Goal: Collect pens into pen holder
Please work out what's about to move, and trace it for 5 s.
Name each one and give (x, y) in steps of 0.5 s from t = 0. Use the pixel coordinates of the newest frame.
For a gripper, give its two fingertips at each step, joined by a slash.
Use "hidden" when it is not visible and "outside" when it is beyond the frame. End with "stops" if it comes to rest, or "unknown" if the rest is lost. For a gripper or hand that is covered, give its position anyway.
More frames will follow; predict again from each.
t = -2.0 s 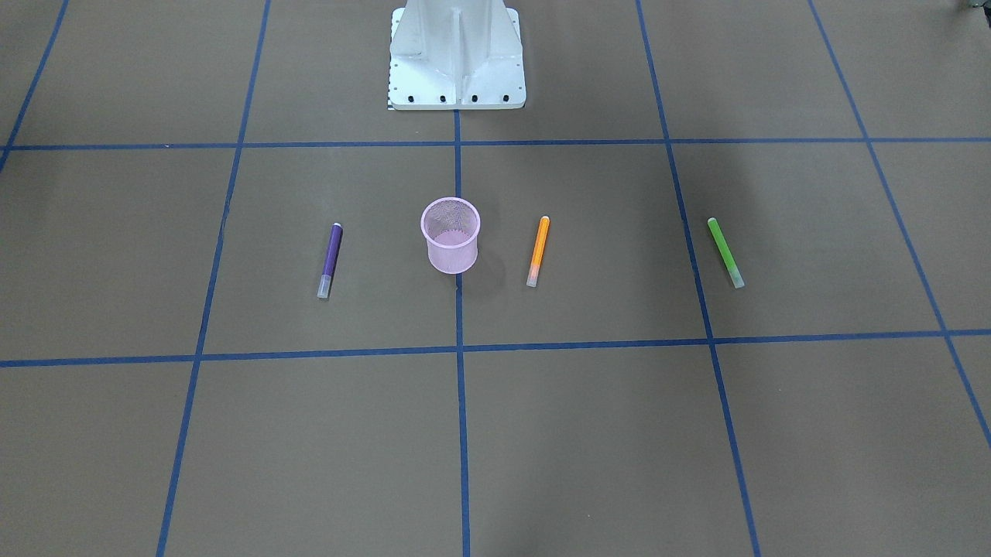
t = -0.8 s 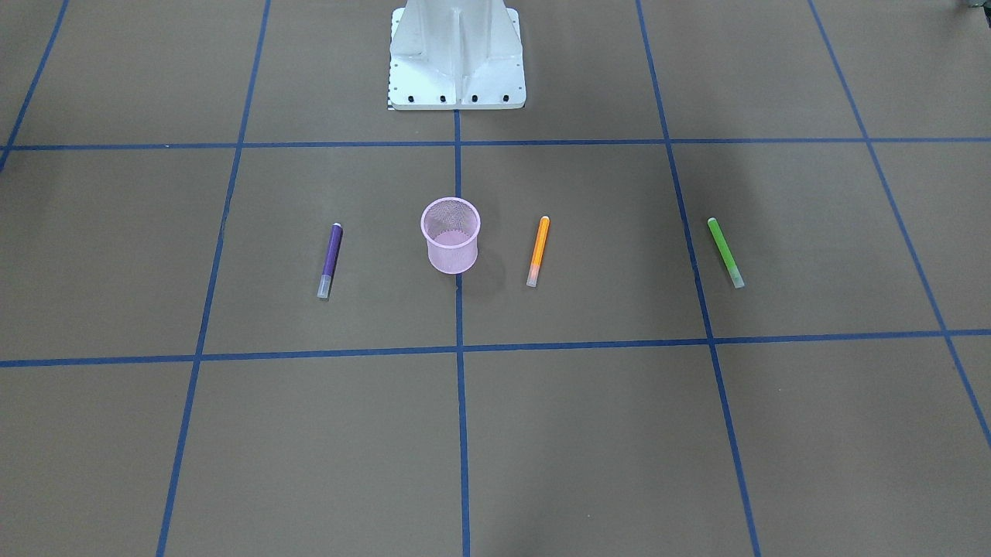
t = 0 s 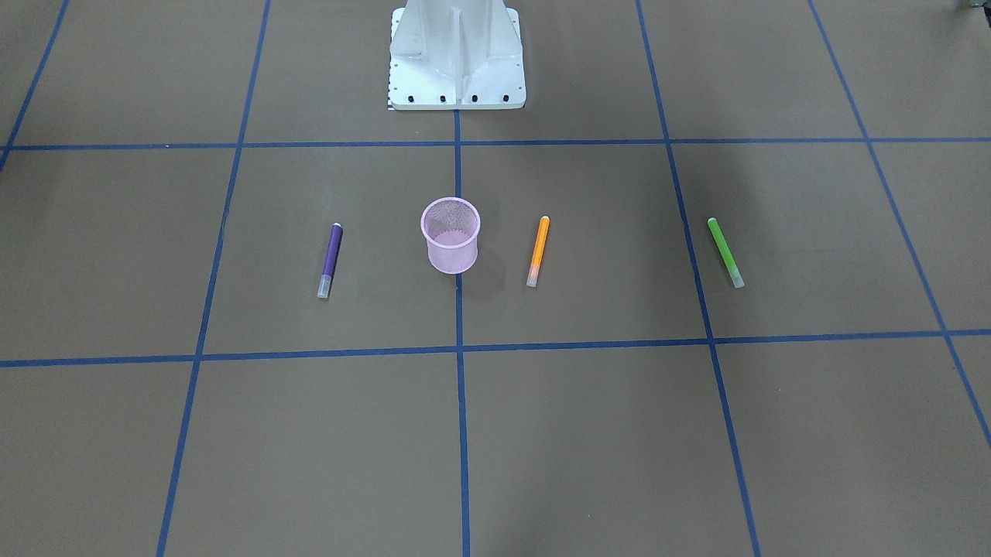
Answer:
yellow pen: hidden hidden hidden hidden hidden hidden hidden hidden (312, 271) (415, 239) (446, 232)
robot's left gripper: outside outside outside outside outside outside outside outside/(965, 242) outside/(939, 245) outside/(924, 248) outside/(924, 248)
robot's right gripper: outside outside outside outside outside outside outside (138, 315)/(124, 321) (332, 274)/(320, 279) (436, 238)/(424, 242) (460, 226)/(449, 230)

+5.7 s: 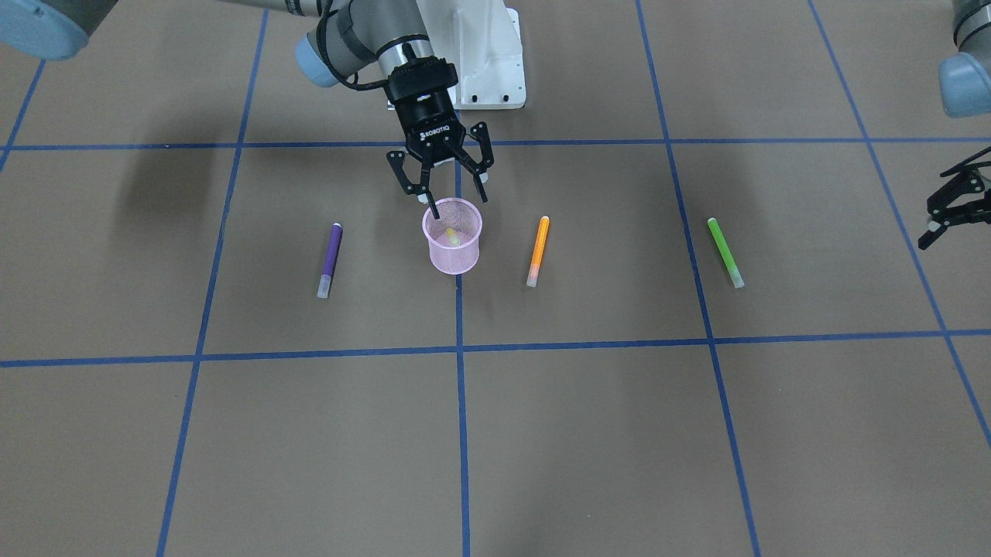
green pen: (725, 252) (725, 252) (725, 252) (725, 252) (725, 252) (729, 254) (729, 254) (658, 236) (587, 217) (519, 206) (459, 213)
robot's left gripper: outside/(923, 248) (918, 275)/(859, 250) (835, 278)/(781, 269) (776, 268)/(727, 267) (752, 267)/(717, 267) (737, 268)/(725, 267) (734, 268)/(725, 267) (690, 278)/(680, 274) (581, 244)/(572, 237) (470, 208)/(462, 199) (453, 218)/(445, 210)
robot's right gripper: (489, 206)/(435, 225) (461, 257)/(398, 277) (354, 312)/(285, 325) (209, 331)/(130, 343) (159, 333)/(76, 347) (157, 333)/(75, 347) (155, 333)/(73, 347) (148, 330)/(67, 344) stops

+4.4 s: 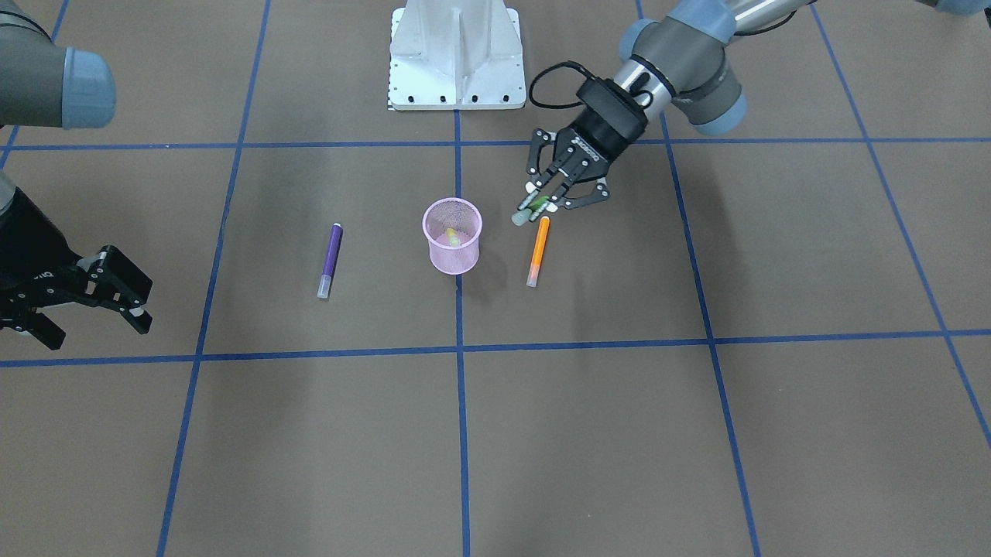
green pen: (536, 204) (476, 211) (451, 221) (450, 229) (453, 235) stops
robot's left gripper: (493, 207)/(485, 198) (453, 217)/(446, 208) (449, 219)/(441, 211) (456, 223)/(429, 195) (479, 229)/(435, 187) (551, 232)/(501, 197) (667, 233)/(608, 198) (741, 218)/(677, 186) (747, 212)/(682, 180) stops
robot's right gripper: (147, 328)/(65, 342) (147, 328)/(66, 342) (147, 328)/(66, 342) (148, 328)/(66, 342) (150, 325)/(69, 340) (178, 313)/(100, 327) (273, 289)/(206, 292) (326, 270)/(269, 266) (340, 264)/(300, 260) (335, 268)/(305, 265) (341, 268)/(315, 267)

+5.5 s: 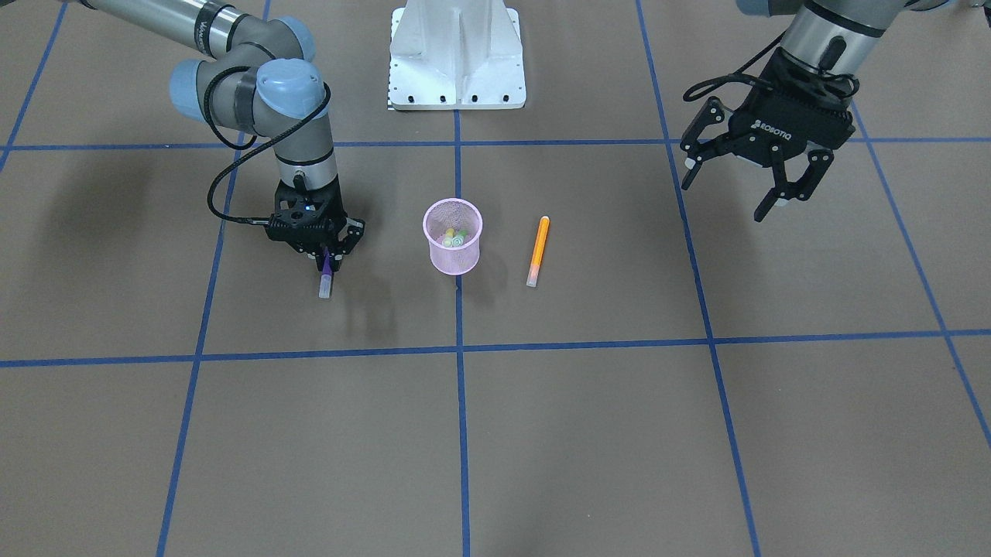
purple pen: (328, 261) (318, 274) (359, 264) (391, 253) (414, 242) (436, 231) (442, 232) (444, 236) stops
robot's left gripper: (754, 217)/(688, 187) (755, 219)/(689, 190) (756, 227)/(691, 200) (755, 234)/(690, 207) (754, 235)/(690, 208) (754, 235)/(690, 209) (748, 235)/(684, 208) (676, 233)/(619, 210) (597, 254)/(543, 238) (568, 269)/(520, 254) (551, 268)/(519, 257)
robot's right gripper: (332, 270)/(322, 269) (324, 281)/(313, 280) (352, 286)/(340, 285) (415, 244)/(402, 244) (434, 231)/(422, 231) (450, 233)/(429, 234) (471, 221)/(409, 225) (413, 270)/(348, 270) (302, 302)/(229, 305) (205, 309)/(126, 320) (170, 309)/(89, 322)

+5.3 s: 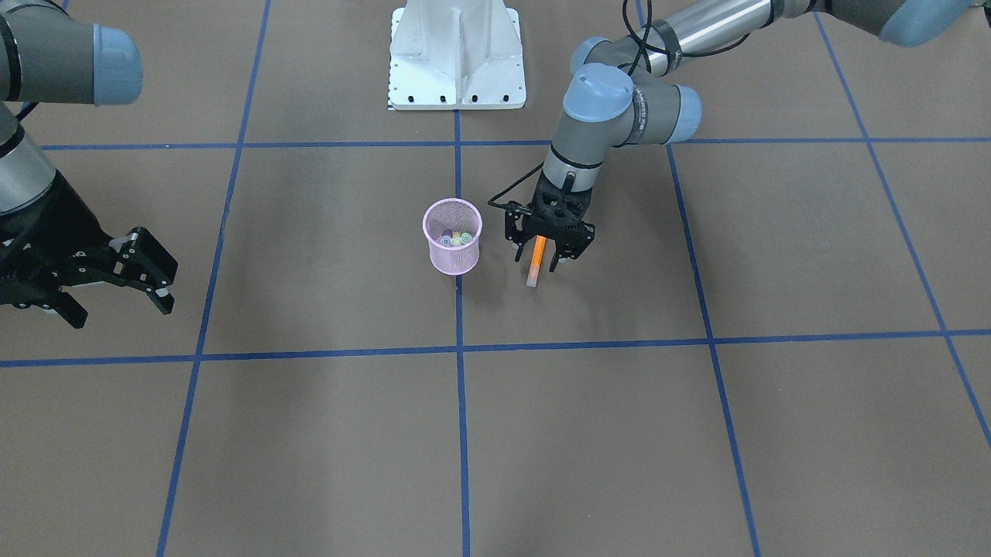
orange pen: (537, 251) (533, 247) (528, 243) (506, 235) (469, 223) (453, 219) (449, 221) stops
robot's left gripper: (550, 270)/(520, 261) (539, 269)/(530, 266) (533, 263)/(524, 261) (494, 230)/(486, 225) (457, 232)/(449, 224) (443, 237)/(436, 229) (442, 236)/(432, 226) (464, 245)/(421, 199) (501, 273)/(454, 232) (632, 305)/(577, 271) (828, 299)/(766, 267)
robot's right gripper: (168, 310)/(87, 322) (167, 311)/(86, 323) (165, 311)/(84, 324) (161, 313)/(80, 325) (158, 314)/(76, 326) (158, 314)/(76, 326) (158, 314)/(76, 326) (149, 316)/(65, 328) (79, 323)/outside outside outside

